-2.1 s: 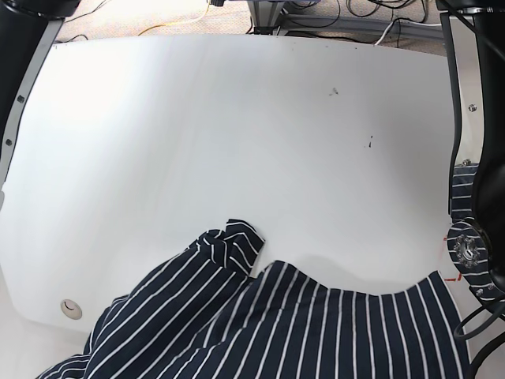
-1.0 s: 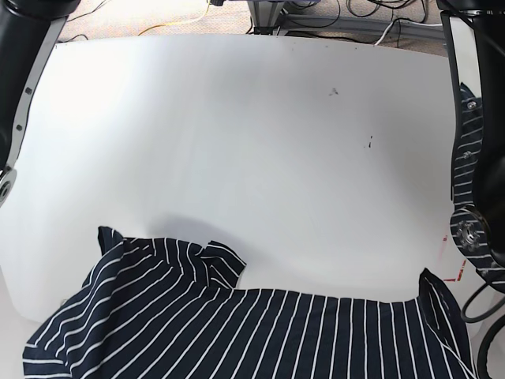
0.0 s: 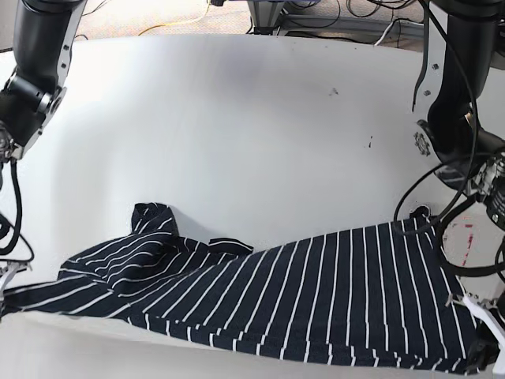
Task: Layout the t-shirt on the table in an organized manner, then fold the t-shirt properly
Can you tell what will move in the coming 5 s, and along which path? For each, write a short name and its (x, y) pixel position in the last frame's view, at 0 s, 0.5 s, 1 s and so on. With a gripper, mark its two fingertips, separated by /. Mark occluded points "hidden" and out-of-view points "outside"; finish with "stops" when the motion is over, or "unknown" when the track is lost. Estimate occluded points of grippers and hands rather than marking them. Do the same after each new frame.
navy striped t-shirt: (280, 294) (263, 235) (257, 209) (263, 187) (276, 160) (279, 151) (280, 146) stops
robot's left gripper: (469, 377)/(468, 377) (428, 275)/(427, 275) (426, 191)/(425, 191) (440, 136)/(439, 136) (445, 88)/(444, 87) (445, 65)/(444, 65) (445, 65)/(445, 65) (448, 61)/(442, 59) (463, 59)/(442, 48) (485, 92)/(463, 84) outside/(489, 150)
robot's right gripper: outside (25, 242)/(25, 242) (51, 171)/(50, 171) (57, 122)/(57, 122) (73, 87)/(72, 88) (79, 77)/(78, 77) (82, 76)/(78, 77) (98, 69)/(70, 76) (90, 102)/(59, 106) (99, 140)/(68, 141) (117, 155)/(76, 154)

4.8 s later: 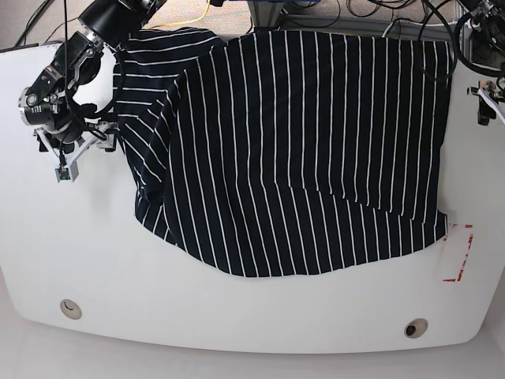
robot's left gripper: (503, 135)/(481, 129) outside/(485, 178) (499, 197)/(474, 190) (494, 185)/(470, 177) (486, 164)/(464, 160) (456, 143)/(435, 139) (453, 137)/(433, 134) (445, 144)/(425, 140) (448, 154)/(428, 150) (449, 163)/(429, 159) (460, 201)/(439, 198)
robot's right gripper: (109, 150)/(74, 149) (125, 154)/(86, 151) (142, 154)/(104, 154) (148, 161)/(121, 161) (145, 160)/(140, 160) (148, 160)/(145, 161) (155, 161)/(141, 162) (155, 161)/(141, 162) (137, 164)/(122, 165) (120, 191)/(91, 192) (136, 236)/(107, 232)

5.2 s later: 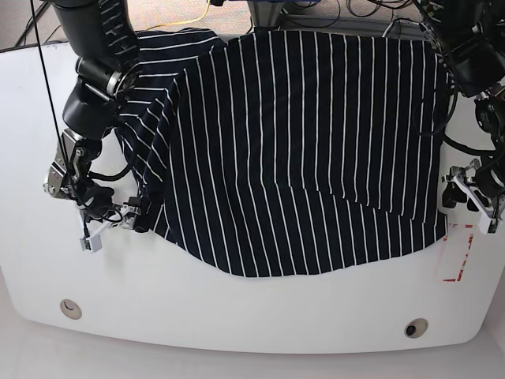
navy striped t-shirt: (280, 144) (280, 144) (280, 144) (280, 144) (280, 144) (280, 145) (282, 149) (272, 170) (261, 190) (257, 206) (263, 244)
robot's left gripper: (467, 214)/(446, 211) (468, 224)/(447, 221) (462, 222)/(442, 221) (457, 231)/(439, 235) (443, 227)/(427, 233) (431, 228)/(426, 230) (433, 240)/(432, 240) (453, 282)/(452, 282) (459, 302)/(458, 302) (455, 305)/(454, 305) (484, 362)/(483, 362)
robot's right gripper: (144, 233)/(117, 228) (172, 229)/(146, 225) (161, 224)/(156, 223) (161, 222)/(157, 222) (161, 220)/(157, 220) (161, 220)/(158, 220) (153, 220)/(152, 220) (112, 249)/(110, 249) (78, 279)/(77, 279) (81, 284)/(79, 285) (58, 347)/(56, 347)

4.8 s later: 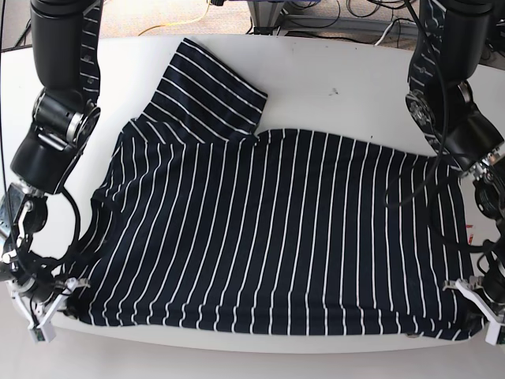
navy striped t-shirt: (259, 220) (269, 280) (280, 341) (277, 322) (265, 252) (259, 187) (263, 169) (266, 159) (270, 148) (268, 155) (269, 147)
robot's left gripper: (470, 332)/(469, 332) outside outside outside (479, 270)/(477, 269) (458, 162)/(457, 162) (456, 120)/(455, 120) (461, 108)/(460, 107) (475, 106)/(454, 99) (498, 114)/(476, 106) outside/(496, 87)
robot's right gripper: (74, 311)/(72, 312) outside outside outside (56, 254)/(54, 255) (82, 168)/(80, 169) (104, 123)/(102, 123) (116, 97)/(99, 102) (103, 92)/(76, 97) (86, 106)/(58, 111) (86, 83)/(58, 89)

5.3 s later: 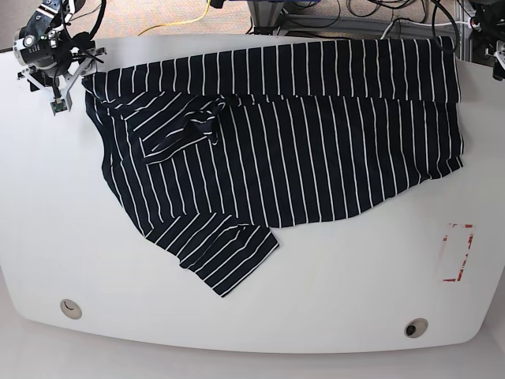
navy striped t-shirt: (270, 142) (270, 142) (270, 142) (270, 142) (270, 145) (267, 153) (264, 161) (260, 169) stops
robot's left gripper: outside/(496, 82) outside/(502, 130) (477, 182)/(454, 175) (452, 173)/(441, 171) (439, 156)/(434, 155) (421, 190)/(416, 189) (414, 204)/(410, 202) (432, 196)/(428, 195) (437, 200)/(432, 198) (445, 216)/(427, 204) (436, 172)/(415, 160)
robot's right gripper: (86, 79)/(59, 85) (46, 109)/(19, 112) (88, 164)/(59, 168) (132, 170)/(126, 170) (168, 168)/(164, 168) (167, 176)/(163, 176) (155, 179)/(151, 179) (146, 179)/(142, 180) (140, 197)/(118, 201) (132, 179)/(99, 188) (129, 124)/(96, 132)

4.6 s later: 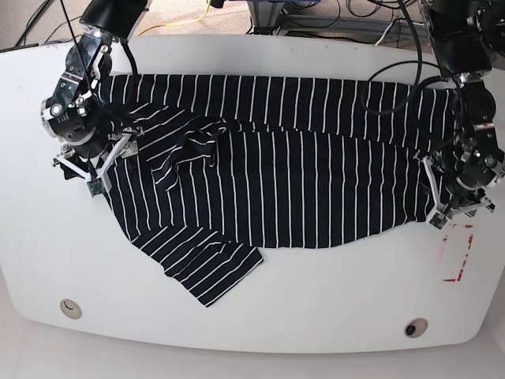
robot's left gripper: (442, 208)/(423, 195) (444, 163)/(423, 153) (456, 127)/(434, 119) (459, 121)/(437, 114) (479, 115)/(457, 110) (476, 110)/(456, 107) (456, 106)/(436, 103) (453, 109)/(434, 105) (461, 122)/(441, 117) (452, 118)/(433, 113) (442, 119)/(424, 115)
robot's right gripper: (132, 167)/(99, 177) (120, 116)/(87, 123) (102, 102)/(69, 106) (116, 91)/(85, 93) (111, 101)/(101, 101) (110, 101)/(102, 102) (110, 101)/(103, 101) stops

